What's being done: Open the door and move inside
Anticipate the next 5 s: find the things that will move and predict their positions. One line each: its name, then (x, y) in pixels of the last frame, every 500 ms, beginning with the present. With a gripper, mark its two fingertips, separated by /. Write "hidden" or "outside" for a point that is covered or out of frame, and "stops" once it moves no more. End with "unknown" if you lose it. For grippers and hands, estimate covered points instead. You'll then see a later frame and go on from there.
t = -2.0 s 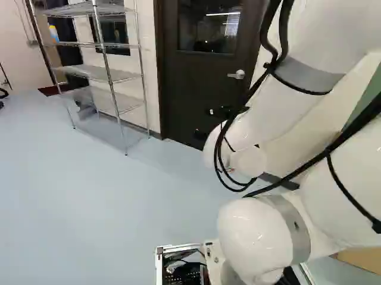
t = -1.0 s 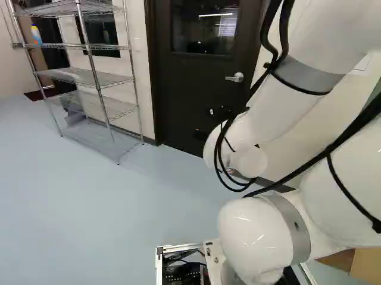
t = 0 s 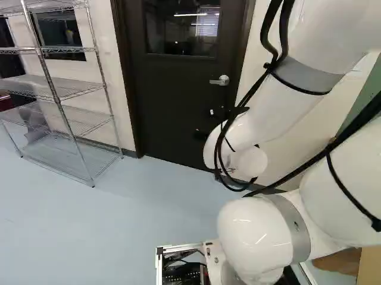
dark door with window: (181, 78) (179, 80) (178, 82) (178, 84) stops
robot's right gripper: (197, 129)/(223, 128) (197, 129)/(223, 128) (197, 129)/(223, 128) (197, 129)/(223, 128) (197, 129)/(223, 128) (197, 129)/(223, 128) (198, 126)/(223, 125) (199, 115)/(223, 114) (199, 105)/(223, 104) (199, 96)/(223, 96) (199, 89)/(224, 89)

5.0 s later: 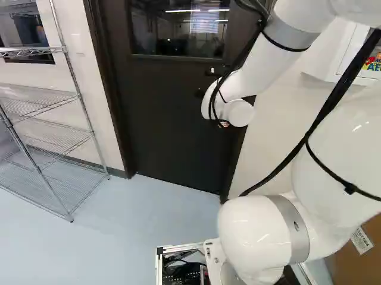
robot's right gripper: (199, 89)/(224, 89) (199, 83)/(223, 83) (198, 83)/(221, 83) (197, 85)/(220, 86) (197, 92)/(219, 92) (192, 98)/(214, 98) (188, 104)/(210, 103) (188, 104)/(210, 104) (187, 100)/(210, 99) (187, 94)/(210, 94) (187, 88)/(210, 87)

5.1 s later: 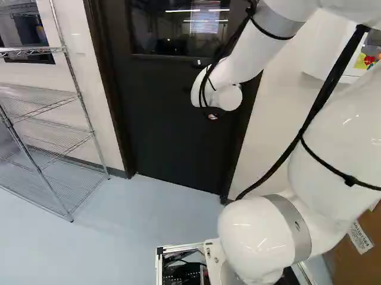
robot's right gripper: (187, 86)/(211, 86) (190, 79)/(214, 79) (195, 73)/(220, 74) (196, 77)/(220, 78) (196, 84)/(220, 85) (196, 90)/(219, 91) (195, 97)/(218, 98) (195, 103)/(217, 103) (195, 108)/(216, 109) (195, 108)/(217, 108) (195, 106)/(219, 106)

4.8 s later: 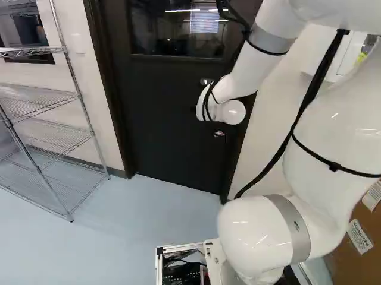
robot's right gripper: (195, 107)/(218, 107) (195, 102)/(219, 103) (195, 96)/(219, 96) (195, 89)/(220, 90) (199, 80)/(224, 82) (202, 76)/(226, 77) (201, 82)/(225, 84) (201, 89)/(224, 91) (200, 96)/(223, 97) (200, 102)/(222, 103) (200, 102)/(222, 103)

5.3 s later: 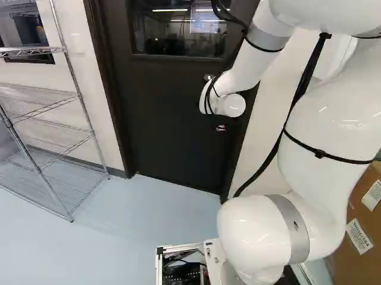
robot's right gripper: (200, 102)/(222, 103) (199, 102)/(221, 103) (199, 99)/(220, 100) (199, 96)/(219, 97) (203, 93)/(222, 96) (202, 91)/(220, 94) (203, 89)/(220, 94) (203, 88)/(220, 93) (205, 89)/(223, 95) (200, 88)/(217, 92) (189, 88)/(207, 90)

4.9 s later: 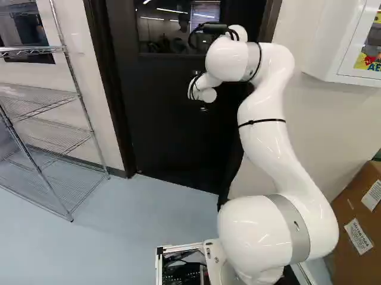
robot's right gripper: (191, 89)/(208, 90) (187, 87)/(203, 89) (191, 89)/(208, 90) (195, 91)/(213, 92) (195, 93)/(214, 93) (193, 96)/(212, 95) (190, 101)/(210, 97) (188, 105)/(208, 99) (192, 107)/(213, 102) (197, 108)/(220, 106) (197, 108)/(220, 106)

